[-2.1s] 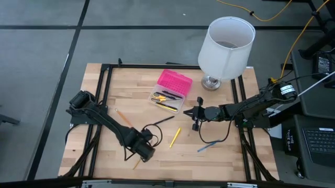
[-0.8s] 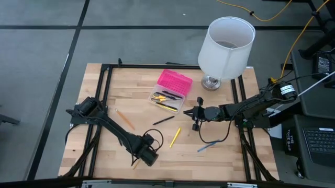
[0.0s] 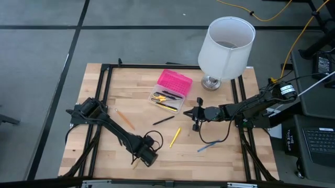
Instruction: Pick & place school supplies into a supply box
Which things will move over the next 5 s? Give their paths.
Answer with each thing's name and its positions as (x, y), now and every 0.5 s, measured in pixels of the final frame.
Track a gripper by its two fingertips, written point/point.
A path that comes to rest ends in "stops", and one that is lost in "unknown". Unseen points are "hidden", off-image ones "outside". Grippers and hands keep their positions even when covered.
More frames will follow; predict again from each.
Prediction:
yellow wooden pencil: (142, 158) (142, 158) (141, 157) hidden hidden (149, 136) (150, 133) (152, 130) (150, 121) (152, 112) (157, 105)
robot's left gripper: (141, 151)/(145, 156) (140, 149)/(143, 153) (141, 149)/(142, 152) (141, 150)/(141, 151) (143, 146)/(144, 147) (146, 138)/(146, 138) (149, 131)/(149, 131) (152, 128)/(152, 129) (151, 121)/(151, 121) (156, 111)/(156, 111) (159, 105)/(159, 105)

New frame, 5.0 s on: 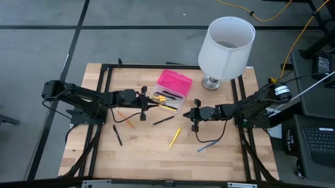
yellow wooden pencil: (158, 105) (163, 100) (166, 100) (170, 99) (172, 98) (171, 96) (164, 104) stops
robot's left gripper: (159, 104)/(159, 104) (165, 98)/(165, 99) (171, 96)/(171, 96) (169, 98)/(169, 98) (169, 97)/(168, 98) (169, 96)/(168, 98) (169, 99)/(168, 101) (160, 108)/(160, 108) (155, 118)/(155, 118) stops
robot's right gripper: (183, 116)/(183, 115) (182, 116)/(182, 115) (182, 119)/(182, 118) (183, 121)/(183, 120) (183, 121)/(183, 120) (183, 122)/(183, 121) (183, 122)/(184, 122) (183, 124)/(183, 124) (179, 131)/(179, 131) (189, 141)/(189, 141) (200, 148)/(200, 147)

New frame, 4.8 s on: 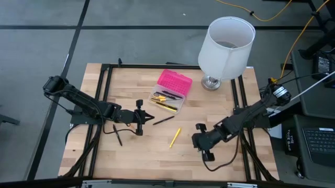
blue pen: (208, 146) (208, 146) (208, 146) (208, 146) (208, 146) (208, 145) (208, 144) (208, 143) (202, 136) (194, 124) (190, 122)
robot's right gripper: (195, 147)/(195, 147) (201, 147)/(201, 147) (206, 144)/(206, 142) (208, 146)/(207, 141) (208, 148)/(207, 143) (208, 148)/(207, 143) (208, 147)/(207, 143) (206, 145)/(206, 144) (200, 137)/(200, 136) (192, 125)/(192, 125) (183, 124)/(183, 124)

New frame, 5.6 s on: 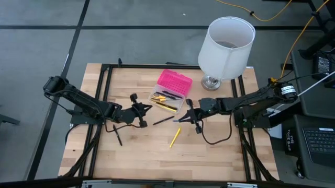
blue pen: (185, 120) (185, 120) (185, 120) (183, 115) (181, 110) (176, 107) (170, 100) (167, 97) stops
robot's left gripper: (152, 106)/(152, 106) (154, 114)/(154, 114) (154, 117)/(154, 118) (154, 117)/(154, 117) (155, 117)/(155, 117) (157, 118)/(157, 118) (157, 111)/(157, 111) (155, 110)/(155, 111) (155, 110)/(155, 111) (155, 110)/(155, 111) (150, 111)/(150, 111)
robot's right gripper: (179, 121)/(179, 121) (179, 121)/(179, 121) (179, 121)/(179, 120) (177, 117)/(177, 116) (175, 111)/(175, 111) (172, 108)/(172, 107) (168, 100)/(168, 100) (168, 96)/(168, 96) (167, 98)/(167, 98) (167, 98)/(167, 96) (167, 95)/(167, 95)

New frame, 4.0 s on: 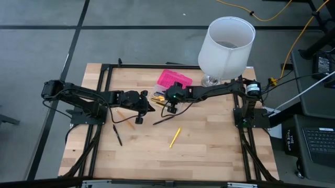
robot's left gripper: (155, 110)/(155, 111) (155, 110)/(155, 111) (150, 111)/(150, 111) (137, 115)/(137, 115) (132, 116)/(132, 116) (127, 116)/(127, 120) (122, 116)/(122, 121) (123, 116)/(123, 121) (122, 116)/(122, 121) (123, 116)/(123, 121) (125, 117)/(125, 122)
robot's right gripper: (167, 98)/(167, 98) (167, 98)/(167, 96) (167, 95)/(167, 95) (164, 102)/(164, 101) (162, 101)/(162, 100) (162, 104)/(162, 103) stops

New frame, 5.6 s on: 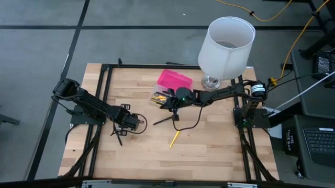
orange pencil: hidden hidden hidden hidden hidden hidden (144, 118) (150, 113) (158, 107) (163, 103) (164, 102)
robot's left gripper: (127, 120)/(126, 124) (135, 123)/(134, 124) (138, 123)/(138, 125) (136, 124)/(136, 125) (137, 125)/(137, 126) (140, 123)/(140, 123) (147, 119)/(147, 119) (153, 117)/(153, 117) (159, 109)/(159, 110) (166, 101)/(166, 101) (168, 100)/(168, 100)
robot's right gripper: (160, 108)/(160, 108) (160, 108)/(160, 108) (160, 108)/(160, 108) (160, 108)/(160, 108) (160, 108)/(160, 108) (161, 108)/(161, 108) (167, 111)/(167, 111) (174, 119)/(174, 119) (176, 117)/(176, 117) (176, 120)/(176, 120) (177, 120)/(177, 120)

